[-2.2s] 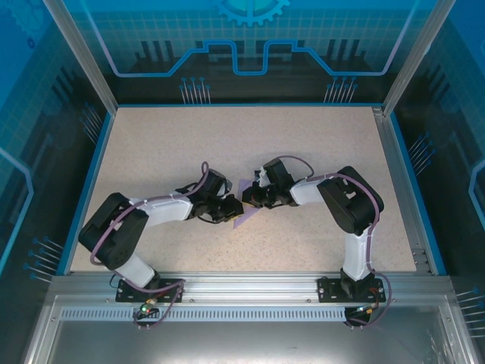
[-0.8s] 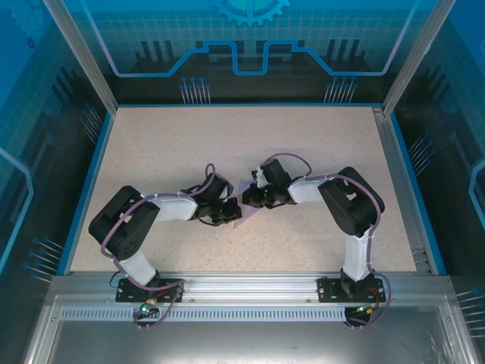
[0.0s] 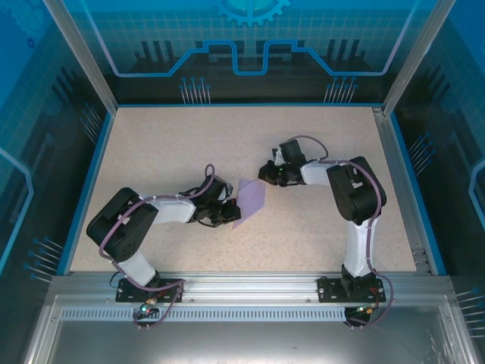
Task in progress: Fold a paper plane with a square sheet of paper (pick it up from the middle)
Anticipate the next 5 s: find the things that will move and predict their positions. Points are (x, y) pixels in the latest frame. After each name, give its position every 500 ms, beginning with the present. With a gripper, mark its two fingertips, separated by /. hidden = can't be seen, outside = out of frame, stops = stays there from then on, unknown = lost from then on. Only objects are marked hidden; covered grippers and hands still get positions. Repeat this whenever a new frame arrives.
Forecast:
robot's right gripper: (259, 177)/(260, 177) (254, 166)/(255, 167) (249, 194)/(249, 194) (256, 184)/(256, 184) (265, 174)/(265, 175) (249, 173)/(250, 173) (246, 197)/(247, 197) stops

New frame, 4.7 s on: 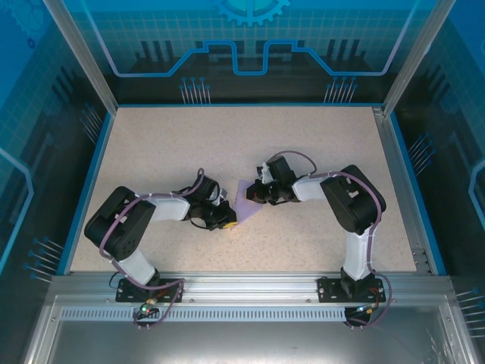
robot's left gripper: (235, 224)/(236, 223) (232, 227)/(233, 226) (225, 231)/(227, 231) (234, 221)/(238, 220) (226, 232)/(229, 231) (235, 221)/(239, 220) (232, 228)/(234, 227) (227, 222)/(230, 221) (241, 211)/(244, 209) (241, 214)/(242, 214) (241, 214)/(241, 214)

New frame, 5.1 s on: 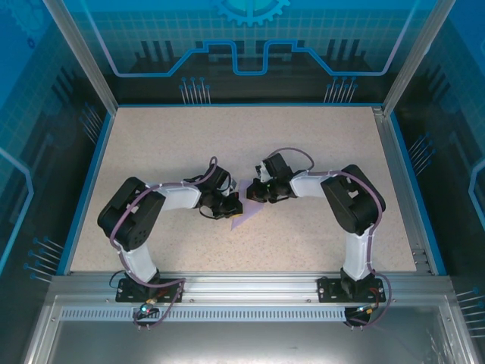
purple folded paper: (249, 201) (249, 201) (253, 212) (252, 211) (252, 211) (252, 211) (252, 210) (252, 210) (252, 209) (254, 206) (255, 206)
robot's left gripper: (241, 214)/(241, 214) (240, 215)/(241, 215) (247, 227)/(248, 226) (234, 207)/(241, 205) (234, 209)/(243, 206) (236, 213)/(244, 211) (236, 214)/(243, 212) (237, 214)/(242, 213) (237, 214)/(242, 212) (236, 212)/(242, 210) (224, 203)/(231, 201)
robot's right gripper: (248, 197)/(248, 197) (260, 180)/(261, 180) (265, 174)/(267, 175) (265, 204)/(272, 207) (262, 209)/(270, 213) (262, 210)/(270, 214) (258, 209)/(265, 213) (252, 202)/(259, 207) (247, 203)/(252, 206) (249, 205)/(250, 205) (261, 190)/(263, 190)

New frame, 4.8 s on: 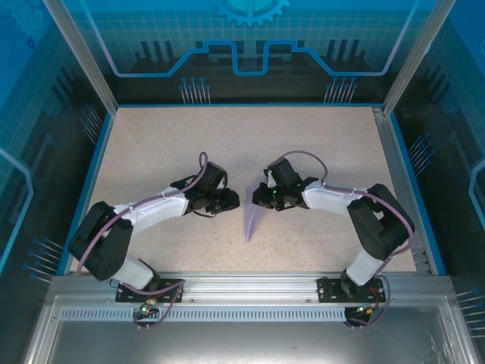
purple folded paper: (255, 204) (254, 208) (253, 213) stops
robot's left gripper: (230, 206)/(237, 204) (209, 202)/(216, 199) (191, 205)/(198, 200) (190, 205)/(200, 199) (207, 207)/(217, 201) (212, 206)/(222, 201) (214, 207)/(224, 202) (215, 207)/(224, 202) (214, 208)/(223, 203) (215, 209)/(224, 204) (217, 211)/(226, 205)
robot's right gripper: (254, 201)/(255, 201) (276, 187)/(278, 187) (259, 208)/(263, 206) (238, 200)/(258, 196) (250, 205)/(255, 205) (246, 206)/(250, 208) (247, 205)/(252, 208) (246, 205)/(251, 208) (249, 207)/(255, 209) (249, 208)/(255, 210) (251, 220)/(256, 220)

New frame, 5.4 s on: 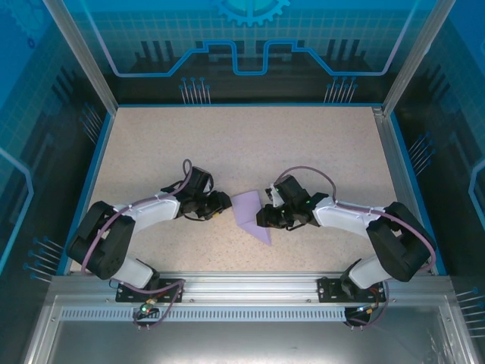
robot's left gripper: (221, 211)/(229, 206) (221, 211)/(230, 206) (224, 210)/(233, 205) (229, 210)/(238, 204) (234, 208)/(243, 202) (238, 207)/(245, 201) (241, 203)/(241, 202) (237, 201)/(237, 200) stops
robot's right gripper: (258, 222)/(262, 223) (254, 221)/(258, 221) (262, 222)/(266, 223) (262, 221)/(265, 222) (262, 221)/(265, 222) (262, 221)/(265, 222) (260, 219)/(265, 221) (261, 204)/(269, 205) (248, 233)/(256, 222) (252, 229)/(259, 219) (254, 226)/(258, 219)

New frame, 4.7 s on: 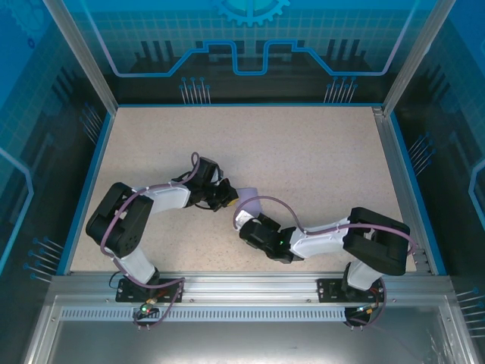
purple folded paper: (252, 211) (252, 211) (252, 211) (248, 209) (244, 207) (241, 207) stops
robot's left gripper: (237, 199)/(238, 199) (237, 198)/(238, 198) (237, 199)/(238, 199) (228, 200)/(238, 192) (220, 202)/(233, 191) (219, 203)/(232, 193) (218, 203)/(230, 193) (216, 204)/(227, 195) (218, 205)/(226, 199) (226, 203)/(231, 198) (238, 207)/(244, 202)
robot's right gripper: (253, 226)/(258, 218) (255, 224)/(259, 219) (256, 224)/(259, 220) (255, 221)/(255, 221) (250, 218)/(250, 218) (248, 220)/(248, 220) (249, 219)/(249, 219) (246, 219)/(246, 219) stops

